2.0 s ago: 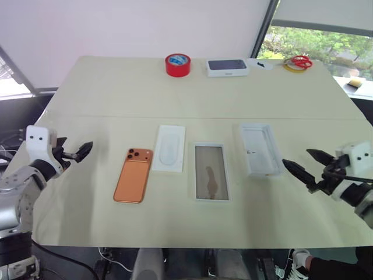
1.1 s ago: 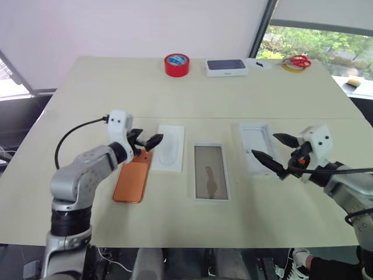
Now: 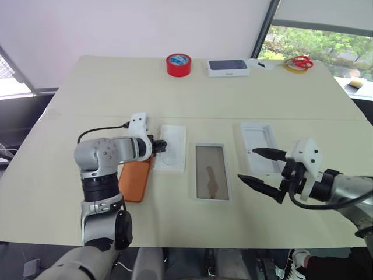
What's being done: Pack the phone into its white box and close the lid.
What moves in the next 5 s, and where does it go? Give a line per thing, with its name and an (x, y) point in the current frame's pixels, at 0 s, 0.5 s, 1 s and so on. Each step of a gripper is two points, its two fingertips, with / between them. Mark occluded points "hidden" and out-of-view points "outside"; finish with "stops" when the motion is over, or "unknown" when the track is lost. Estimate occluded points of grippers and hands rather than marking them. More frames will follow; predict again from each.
white insert tray: (170, 148) (168, 142) (166, 136) (176, 139) (188, 143) (197, 146) (200, 150) (200, 150) (200, 149) (199, 147) (199, 146)
white box base with brown interior: (211, 172) (211, 172) (211, 172) (207, 163) (204, 155) (202, 149) (200, 149) stops
left gripper: (167, 143)/(163, 147) (159, 137)/(159, 139) (157, 129)/(156, 131) (167, 132)/(166, 134) (179, 135)/(178, 137) (189, 137)/(187, 141) (194, 132)/(192, 136) (165, 158)/(150, 145) (151, 168)/(139, 158) (139, 171)/(128, 168) (126, 173)/(117, 177)
right gripper: (237, 175)/(252, 150) (224, 196)/(234, 169) (210, 204)/(214, 190) (215, 190)/(220, 180) (223, 177)/(229, 163) (228, 169)/(234, 152) (221, 159)/(227, 145) (201, 143)/(202, 138) (188, 151)/(188, 146) (175, 162)/(175, 158) (161, 174)/(162, 171)

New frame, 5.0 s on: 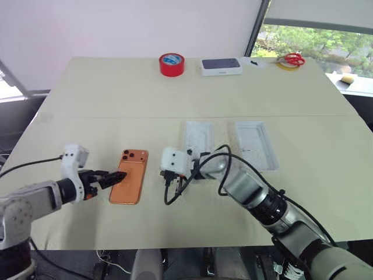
orange phone: (129, 177) (145, 174) (145, 170) (143, 173) (147, 164) (175, 128) (203, 139) (203, 143) (203, 146) (210, 147) (228, 152)
white box base with brown interior: (199, 146) (199, 146) (199, 146) (199, 146) (199, 146) (203, 147) (203, 147) (203, 147) (204, 147) (210, 149) (228, 153)
white box lid with orange phone picture: (256, 147) (256, 147) (256, 147) (256, 147) (256, 147) (261, 149) (261, 149) (261, 149) (261, 150) (265, 151) (269, 151)
left gripper: (126, 173)/(117, 177) (157, 176)/(143, 180) (163, 177)/(152, 181) (143, 171)/(139, 175) (144, 160)/(142, 163) (170, 124)/(168, 127) (200, 134)/(197, 137) (198, 128)/(194, 131) (185, 127)/(183, 129) (190, 144)/(189, 146) (212, 151)/(212, 153)
right gripper: (161, 174)/(162, 171) (159, 176)/(160, 173) (159, 176)/(159, 173) (159, 177)/(159, 174) (171, 156)/(172, 155) (226, 140)/(227, 138) (255, 155)/(255, 153) (250, 153)/(251, 151) (238, 151)/(239, 149) (226, 152)/(227, 150) (241, 159)/(242, 156)

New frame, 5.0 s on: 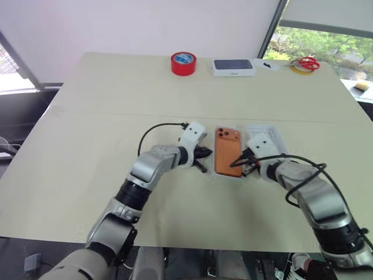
orange phone: (228, 152) (259, 171) (262, 176) (262, 176) (262, 176) (268, 176) (270, 176) (270, 176) (269, 175) stops
white box base with brown interior: (228, 153) (259, 172) (262, 177) (262, 177) (262, 177) (269, 177) (270, 177) (270, 177) (269, 176) stops
white box lid with orange phone picture: (269, 151) (290, 151) (293, 150) (292, 150) (292, 150) (294, 150) (293, 150) (291, 149) (282, 141) (269, 128) (235, 147)
left gripper: (212, 151)/(212, 153) (242, 170)/(241, 171) (243, 176)/(242, 177) (222, 156)/(221, 158) (218, 168)/(217, 170) (216, 169)/(215, 171) (216, 169)/(215, 171) (216, 169)/(216, 171) (212, 164)/(211, 166) (205, 156)/(204, 158) (202, 152)/(201, 154)
right gripper: (241, 159)/(242, 156) (271, 175)/(272, 172) (275, 178)/(276, 176) (279, 160)/(298, 153) (269, 155)/(287, 148) (273, 152)/(280, 150) (281, 154)/(284, 154) (281, 158)/(284, 158) (274, 146)/(276, 147) (264, 128)/(267, 129) (232, 139)/(235, 141)

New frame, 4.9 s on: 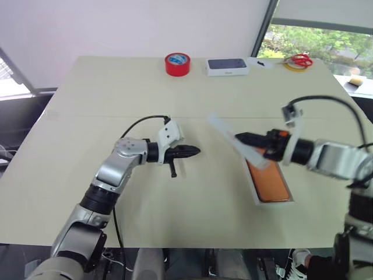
white box lid with orange phone picture: (238, 142) (219, 167) (219, 167) (224, 165) (226, 155) (206, 157) (230, 166) (259, 170) (262, 173) stops
left gripper: (200, 150)/(200, 152) (208, 159)/(207, 161) (182, 145)/(181, 146) (178, 144)/(177, 145) (172, 139)/(171, 141) (194, 159)/(194, 161) (218, 160)/(217, 162) (244, 163)/(244, 165) (229, 162)/(228, 164) (240, 178)/(238, 180) (238, 178)/(238, 180)
right gripper: (235, 136)/(237, 137) (221, 152)/(225, 156) (201, 168)/(213, 163) (202, 164)/(210, 163) (207, 153)/(210, 153) (196, 153)/(198, 155) (219, 155)/(221, 156) (274, 154)/(279, 154) (297, 152)/(298, 150) (286, 165)/(287, 163) (284, 168)/(285, 166)

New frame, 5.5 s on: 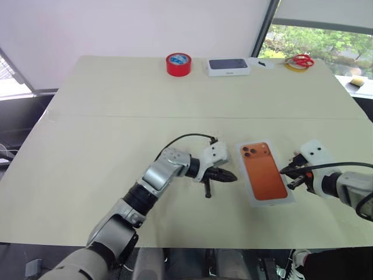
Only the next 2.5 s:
left gripper: (237, 178)/(237, 180) (248, 179)/(246, 181) (253, 177)/(253, 179) (256, 167)/(255, 168) (246, 158)/(245, 159) (166, 133)/(165, 134)
right gripper: (282, 171)/(283, 169) (283, 171)/(285, 169) (285, 175)/(286, 172) (290, 176)/(291, 174) (287, 177)/(288, 174) (296, 147)/(297, 145)

